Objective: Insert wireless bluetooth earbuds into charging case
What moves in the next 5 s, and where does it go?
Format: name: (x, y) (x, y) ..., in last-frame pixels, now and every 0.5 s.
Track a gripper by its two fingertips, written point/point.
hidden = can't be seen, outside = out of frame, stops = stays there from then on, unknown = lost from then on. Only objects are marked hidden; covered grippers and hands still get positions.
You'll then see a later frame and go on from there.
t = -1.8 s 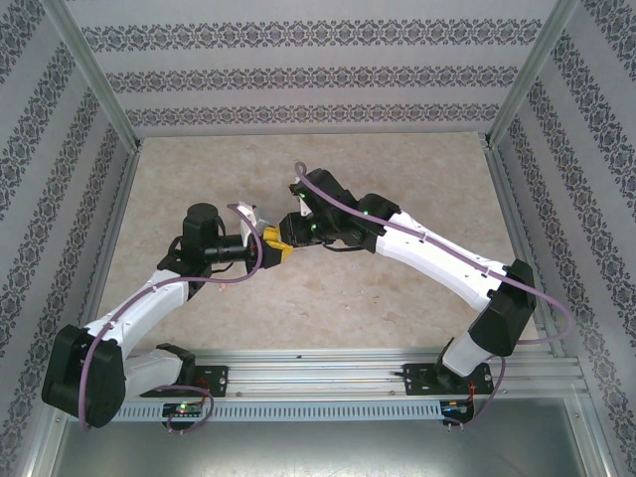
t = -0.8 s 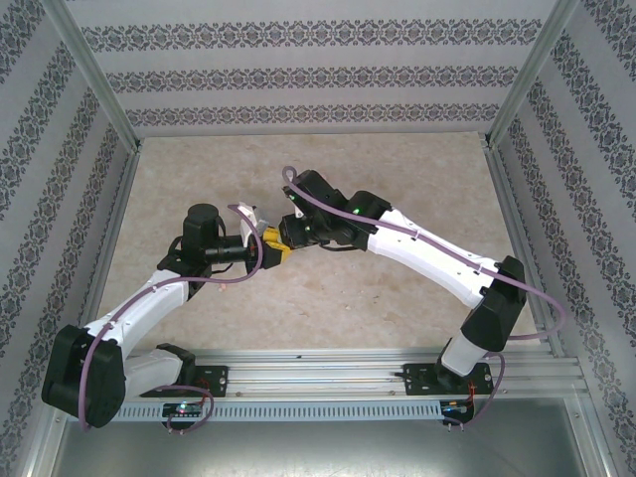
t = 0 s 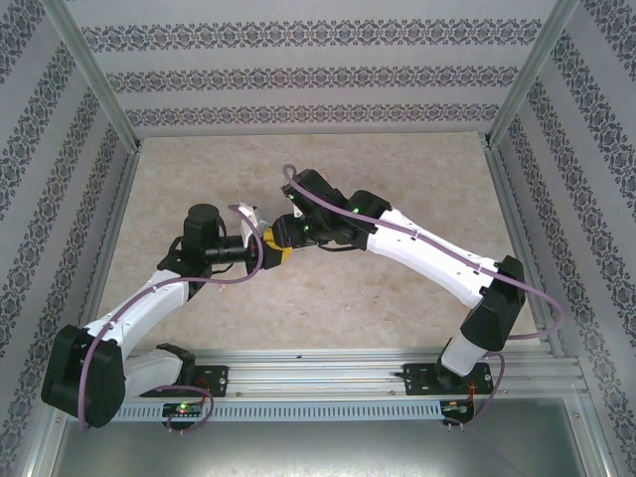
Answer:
mint green charging case: hidden (290, 237) (291, 233) (289, 222) (286, 219) (284, 222) (283, 226) (283, 227) (283, 227) (286, 222) (292, 220)
robot's left gripper: (289, 241)/(292, 249) (289, 241)/(292, 249) (290, 238)/(293, 246) (288, 229)/(292, 236) (284, 226)/(288, 232) (283, 229)/(286, 236) (280, 233)/(284, 240) (280, 234)/(284, 241) (280, 235)/(284, 241) (282, 231)/(286, 238) (290, 226)/(293, 233)
robot's right gripper: (275, 235)/(289, 233) (274, 232)/(288, 231) (284, 215)/(297, 214) (323, 202)/(337, 203) (315, 211)/(327, 212) (304, 206)/(315, 206) (307, 213)/(317, 211) (308, 223)/(318, 221) (310, 224)/(316, 223) (325, 227)/(331, 226) (341, 226)/(347, 226)

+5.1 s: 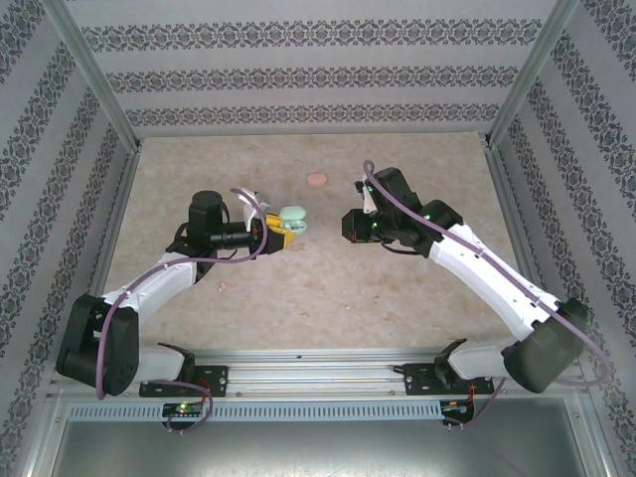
robot's right gripper: (341, 227)/(346, 227) (312, 229)/(317, 228) (300, 229)/(304, 228) (305, 224)/(309, 223) (301, 222)/(305, 221) (300, 224)/(306, 223) (298, 225)/(307, 222) (300, 223)/(310, 220) (299, 222)/(310, 219) (297, 220)/(310, 217) (295, 218)/(310, 214)

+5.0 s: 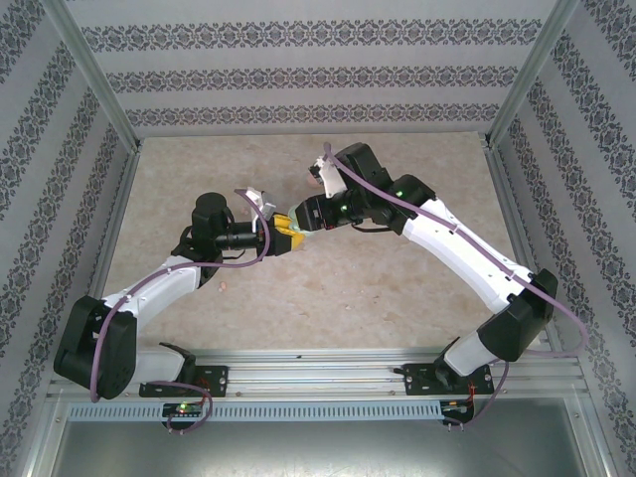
mint green charging case: (301, 220) (302, 222) (302, 223) (302, 223) (303, 224) (302, 223) (302, 216) (300, 211) (329, 204) (358, 205) (361, 216)
robot's left gripper: (301, 228)/(304, 236) (301, 229)/(303, 237) (301, 231)/(303, 239) (300, 229)/(302, 238) (301, 227)/(303, 235) (301, 223)/(304, 231) (302, 216)/(305, 223) (300, 211)/(304, 220) (294, 208)/(302, 226) (298, 199)/(307, 210) (290, 203)/(302, 212)
robot's right gripper: (295, 218)/(310, 214) (297, 217)/(311, 214) (298, 219)/(312, 216) (304, 194)/(319, 194) (307, 205)/(322, 208) (304, 209)/(318, 216) (295, 208)/(304, 218) (295, 206)/(299, 212) (321, 189)/(324, 195) (360, 205)/(364, 211) (356, 209)/(362, 216)

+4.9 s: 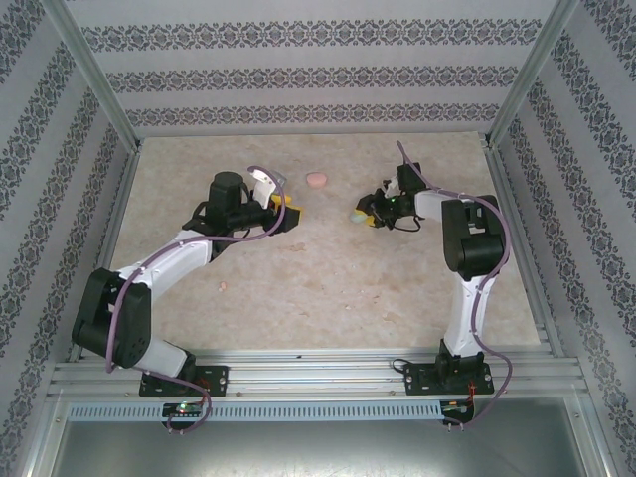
pink charging case: (316, 180) (316, 180) (316, 180) (316, 180) (315, 182) (314, 187) (313, 191) (310, 207) (307, 231) (307, 245) (312, 245)
robot's left gripper: (292, 200)/(303, 211) (291, 190)/(304, 197) (295, 169)/(311, 176) (293, 166)/(306, 170) (279, 197)/(292, 198) (275, 204)/(287, 205) (269, 208)/(282, 209) (265, 219)/(277, 222) (268, 231)/(280, 242) (296, 246)/(309, 263) (300, 249)/(314, 263)
robot's right gripper: (355, 209)/(359, 215) (362, 212)/(374, 222) (369, 209)/(384, 218) (333, 164)/(351, 167) (305, 158)/(324, 160) (307, 167)/(325, 169) (304, 178)/(318, 178) (300, 213)/(314, 210) (298, 238)/(315, 234) (329, 238)/(347, 241) (338, 243)/(356, 246)

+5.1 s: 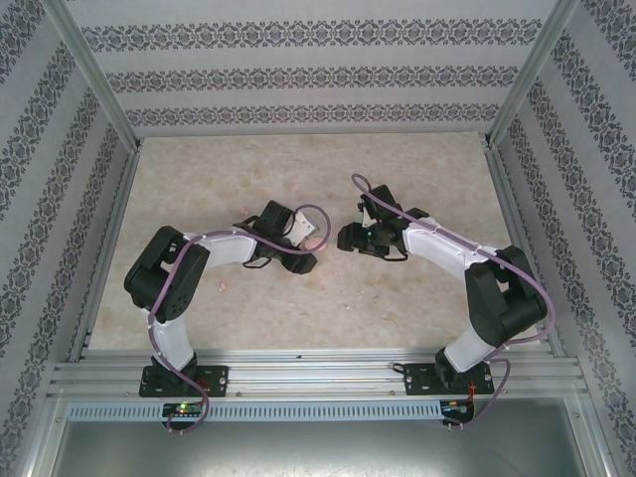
robot's left gripper: (300, 249)/(314, 262) (312, 244)/(322, 265) (315, 237)/(322, 261) (319, 239)/(326, 261) (322, 246)/(326, 260) (317, 255)/(320, 267) (326, 247)/(328, 258) (319, 243)/(322, 253) (320, 244)/(322, 254) (322, 239)/(324, 250) (302, 221)/(308, 239)
robot's right gripper: (339, 243)/(357, 247) (343, 244)/(361, 248) (347, 246)/(364, 251) (349, 248)/(366, 254) (356, 248)/(371, 258) (354, 247)/(367, 259) (338, 244)/(349, 256) (326, 239)/(338, 251) (324, 233)/(336, 244) (313, 236)/(321, 244) (312, 231)/(315, 236)

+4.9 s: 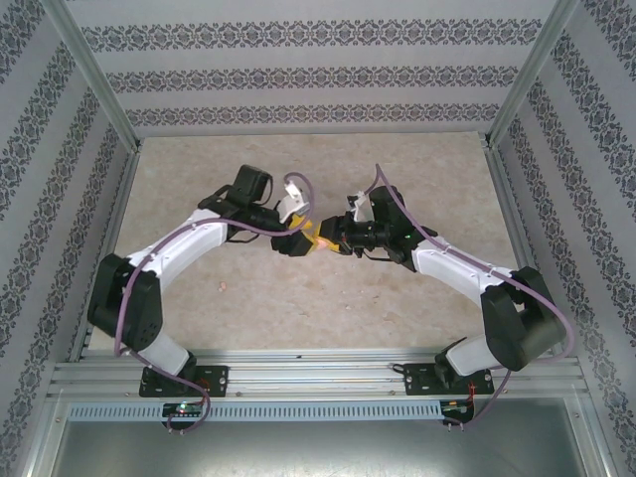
pink charging case: (323, 241) (302, 218) (292, 211) (291, 208) (291, 206) (290, 205) (289, 204) (290, 203) (290, 202) (289, 205) (288, 209)
robot's left gripper: (312, 227)/(317, 245) (284, 212)/(294, 232) (289, 205)/(296, 223) (292, 208)/(295, 218) (293, 204)/(296, 218) (292, 203)/(296, 218) (291, 202)/(294, 215) (291, 203)/(293, 212) (291, 202)/(292, 211) (289, 209)/(290, 218) (288, 214)/(289, 223)
robot's right gripper: (313, 235)/(316, 239) (301, 211)/(303, 217) (291, 206)/(292, 212) (290, 202)/(290, 209) (290, 200)/(290, 207) (289, 199)/(290, 205) (288, 199)/(288, 206) (288, 197)/(288, 206) (300, 195)/(305, 207) (318, 201)/(328, 197) (302, 225)/(311, 208)

